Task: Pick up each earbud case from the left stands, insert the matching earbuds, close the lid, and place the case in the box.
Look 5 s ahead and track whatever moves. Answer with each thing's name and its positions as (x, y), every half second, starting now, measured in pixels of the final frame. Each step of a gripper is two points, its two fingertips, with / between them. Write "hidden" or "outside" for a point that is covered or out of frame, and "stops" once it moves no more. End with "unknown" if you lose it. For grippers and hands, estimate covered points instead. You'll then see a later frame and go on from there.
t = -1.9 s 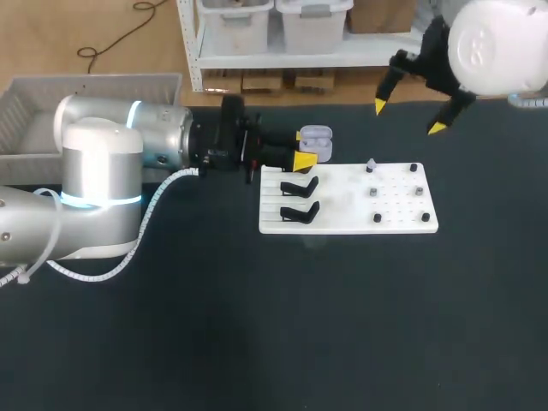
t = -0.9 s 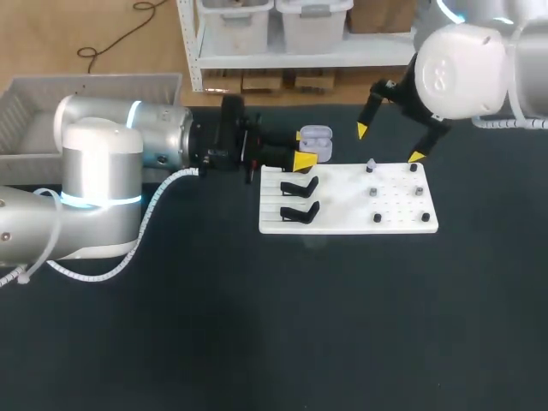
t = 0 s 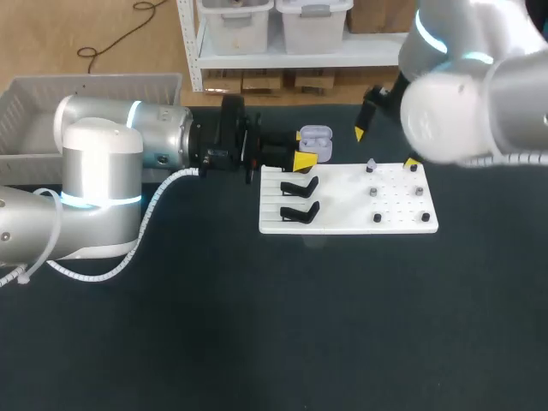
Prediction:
lavender earbud: (372, 164) (372, 164) (372, 164) (372, 164) (372, 164) (372, 164) (373, 160) (383, 155) (381, 148) (359, 140) (333, 130)
robot's right gripper: (364, 140)/(406, 164) (365, 147)/(407, 173) (367, 157)/(387, 170) (367, 159)/(382, 170) (367, 163)/(381, 172) (370, 166)/(377, 171) (368, 163)/(376, 167) (382, 153)/(390, 158) (380, 151)/(390, 154) (358, 140)/(368, 142) (329, 128)/(340, 129)

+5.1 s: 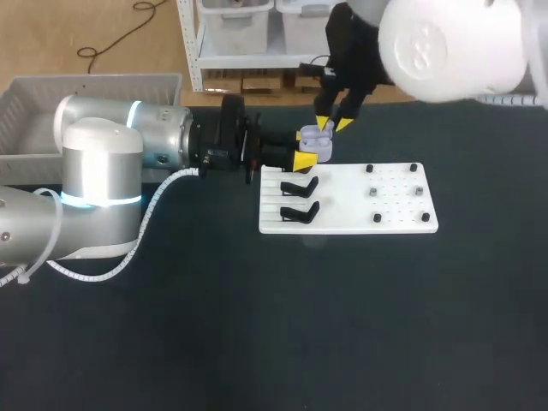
lavender earbud: (328, 128) (321, 133) (314, 133) (313, 134) (312, 136) (311, 137) (311, 139) stops
robot's right gripper: (324, 127)/(334, 128) (317, 132)/(327, 133) (309, 132)/(319, 132) (307, 134)/(317, 133) (308, 135)/(317, 135) (307, 138)/(317, 137) (305, 138)/(315, 138) (293, 134)/(326, 133) (323, 97)/(374, 114) (335, 111)/(384, 128) (329, 129)/(379, 142)

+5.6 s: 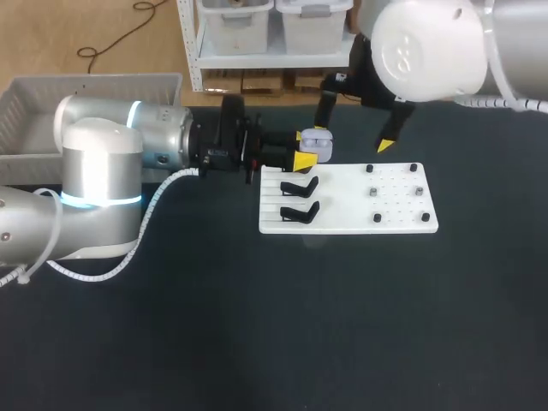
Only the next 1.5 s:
lavender earbud case: (316, 146) (315, 147) (300, 128) (275, 95)
robot's left gripper: (317, 146)/(316, 156) (317, 146)/(316, 156) (315, 143)/(314, 153) (282, 96)/(282, 106)
robot's right gripper: (325, 140)/(377, 150) (327, 128)/(377, 142) (387, 136)/(435, 154) (395, 148)/(442, 164)

